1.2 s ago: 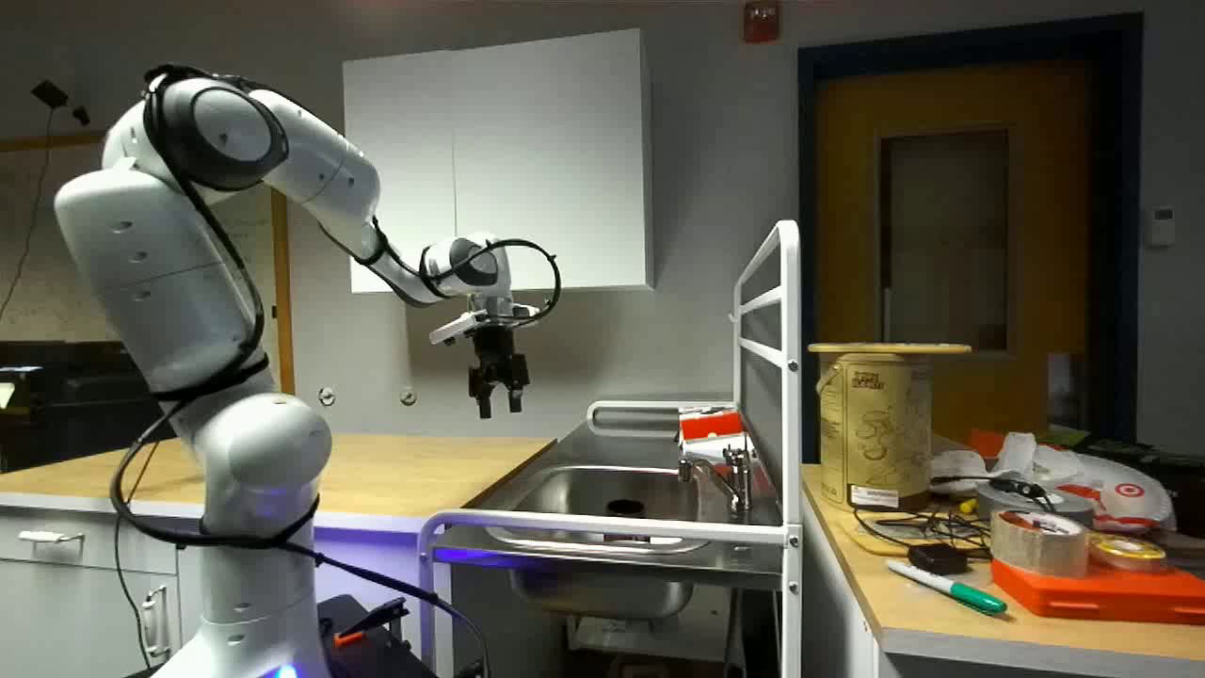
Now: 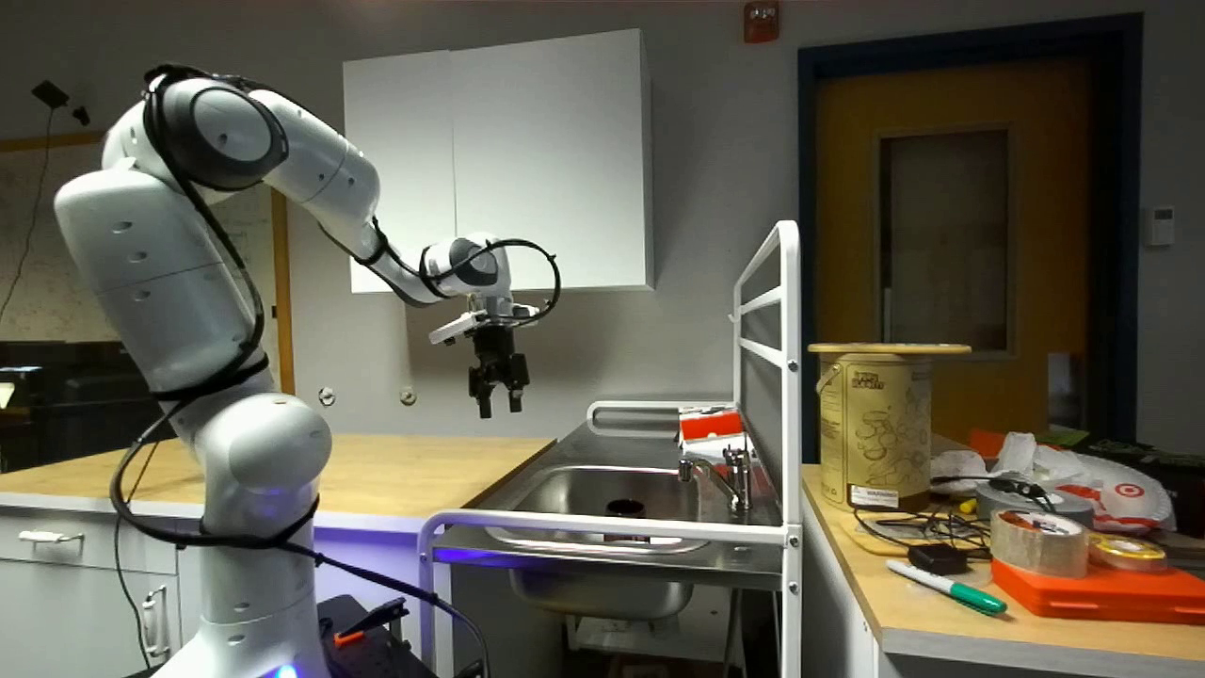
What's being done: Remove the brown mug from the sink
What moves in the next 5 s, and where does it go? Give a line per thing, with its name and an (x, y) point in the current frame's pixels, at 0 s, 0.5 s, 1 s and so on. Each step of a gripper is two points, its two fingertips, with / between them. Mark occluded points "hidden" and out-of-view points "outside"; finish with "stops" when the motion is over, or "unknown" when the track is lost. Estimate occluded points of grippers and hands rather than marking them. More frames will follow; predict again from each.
brown mug: (629, 524) (629, 524) (629, 524) (629, 524) (629, 524) (629, 524) (629, 524) (629, 524) (630, 521) (632, 510) (635, 499)
gripper: (515, 410)/(487, 416) (516, 410)/(487, 416) (516, 411)/(488, 417) (543, 424)/(516, 426) (587, 445)/(562, 442) (614, 464)/(590, 460) (628, 485)/(605, 478) (636, 507)/(614, 497) (632, 514)/(619, 507) stops

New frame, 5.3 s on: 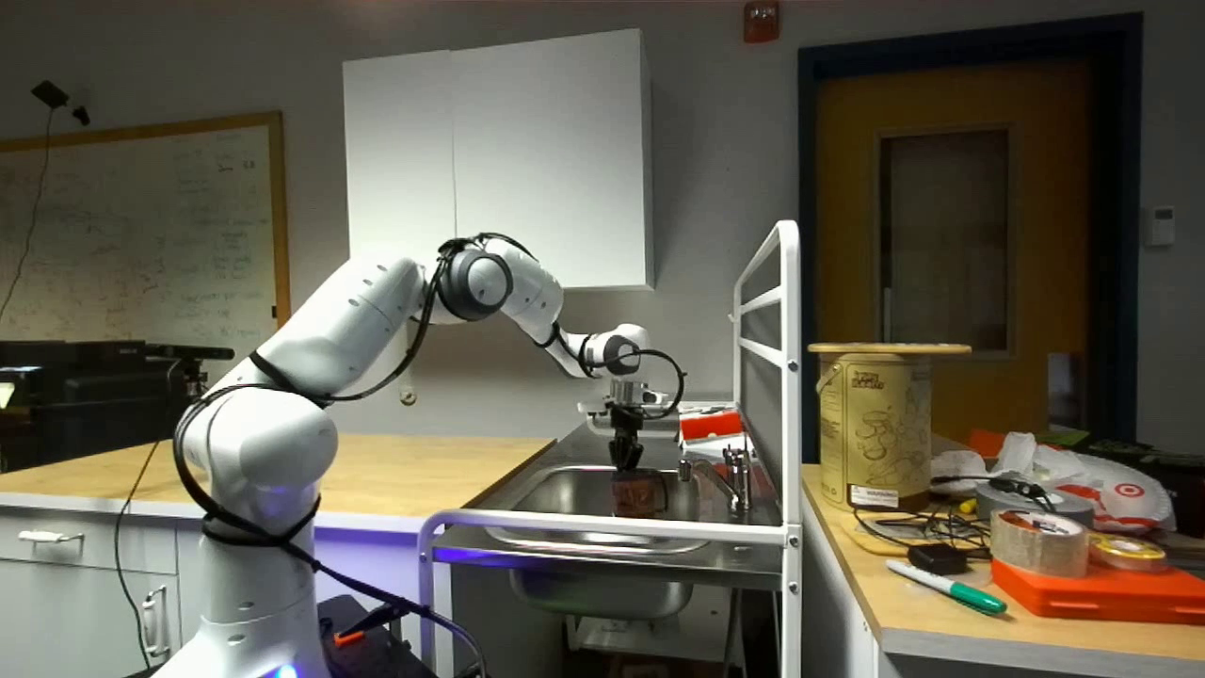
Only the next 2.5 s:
brown mug: (636, 493) (638, 458) (640, 422) (634, 426) (635, 433) (640, 443)
gripper: (622, 487)/(620, 486) (628, 424)/(626, 424) (627, 413)/(625, 412) (618, 414)/(615, 414) (618, 422)/(616, 422) (629, 430)/(619, 428)

